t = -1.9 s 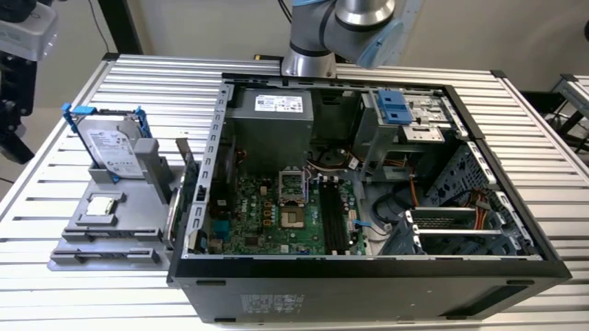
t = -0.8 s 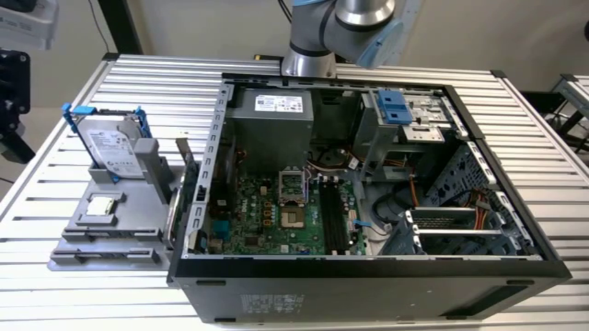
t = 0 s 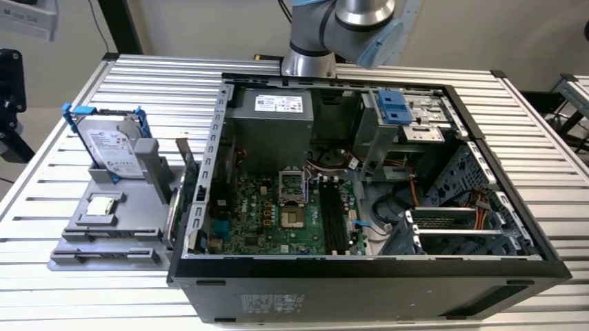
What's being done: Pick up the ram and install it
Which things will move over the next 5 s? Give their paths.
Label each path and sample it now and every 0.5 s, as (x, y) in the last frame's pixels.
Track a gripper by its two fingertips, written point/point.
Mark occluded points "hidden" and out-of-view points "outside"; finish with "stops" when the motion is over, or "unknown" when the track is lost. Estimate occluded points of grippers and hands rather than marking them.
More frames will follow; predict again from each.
gripper: (22, 158)/(22, 158) (21, 158)/(21, 158) (21, 158)/(21, 158) (20, 158)/(20, 158) (20, 158)/(20, 158) (20, 158)/(20, 158) (23, 142)/(10, 169) (27, 121)/outside (26, 121)/outside (29, 121)/outside (36, 125)/outside

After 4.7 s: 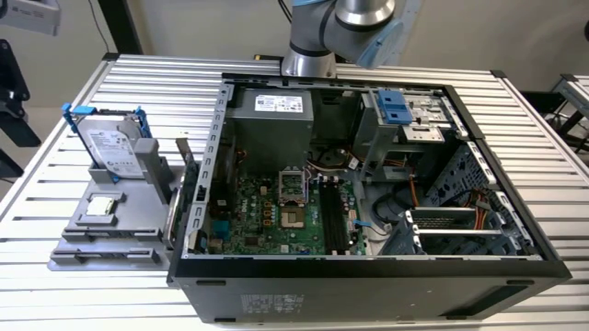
gripper: (32, 122)/outside (38, 126)/outside (40, 129)/outside (44, 133)/(4, 195) (46, 136)/(7, 198) (49, 140)/(10, 202) (50, 143)/(12, 205) (54, 148)/(17, 210) (57, 154)/(20, 215) (60, 160)/(24, 220) (64, 165)/(30, 224)

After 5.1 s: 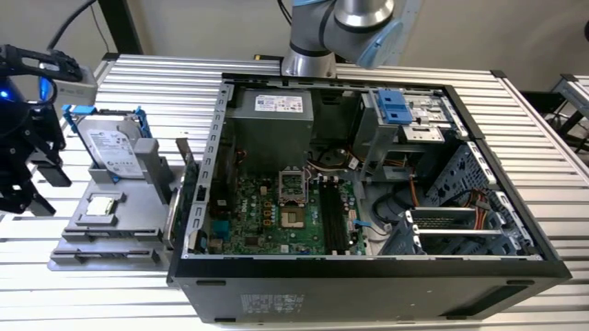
gripper: (65, 165)/(31, 225) (68, 170)/(36, 229) (71, 176)/(39, 236) (73, 181)/(42, 241) (76, 184)/(46, 244) (79, 187)/(50, 246) (82, 188)/(54, 246) (84, 190)/(58, 248) (86, 194)/(61, 251) (88, 198)/(63, 256) (90, 203)/(65, 260)

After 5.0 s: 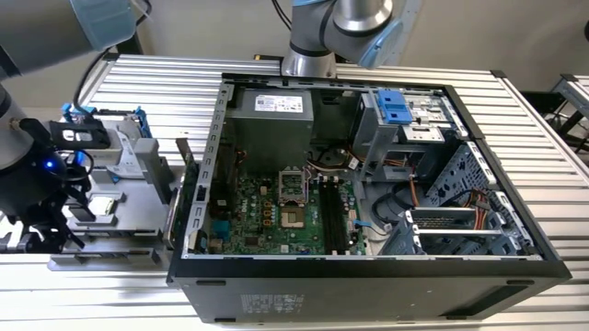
gripper: (90, 203)/(65, 260) (92, 206)/(68, 263) (94, 210)/(71, 266) (95, 214)/(72, 271) (97, 218)/(74, 275) (99, 221)/(77, 277) (102, 223)/(80, 279) stops

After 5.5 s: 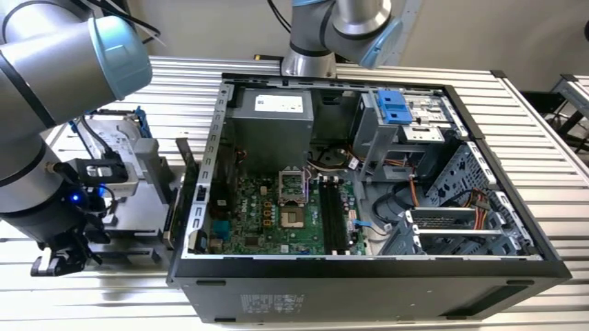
gripper: (106, 224)/(84, 278) (106, 224)/(84, 278) (104, 223)/(83, 278) (103, 222)/(83, 277) (97, 251)/(97, 251) stops

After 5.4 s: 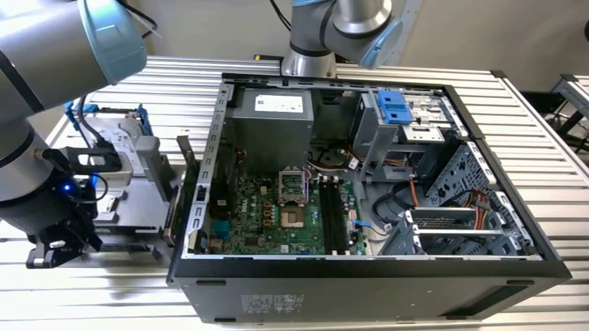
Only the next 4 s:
RAM stick: (101, 247) (99, 245) (97, 243) (95, 241) (93, 239) (92, 238) stops
gripper: (93, 248)/(93, 248) (91, 245)/(91, 245) (88, 243)/(88, 243) (86, 240)/(86, 240) (84, 238)/(84, 238) stops

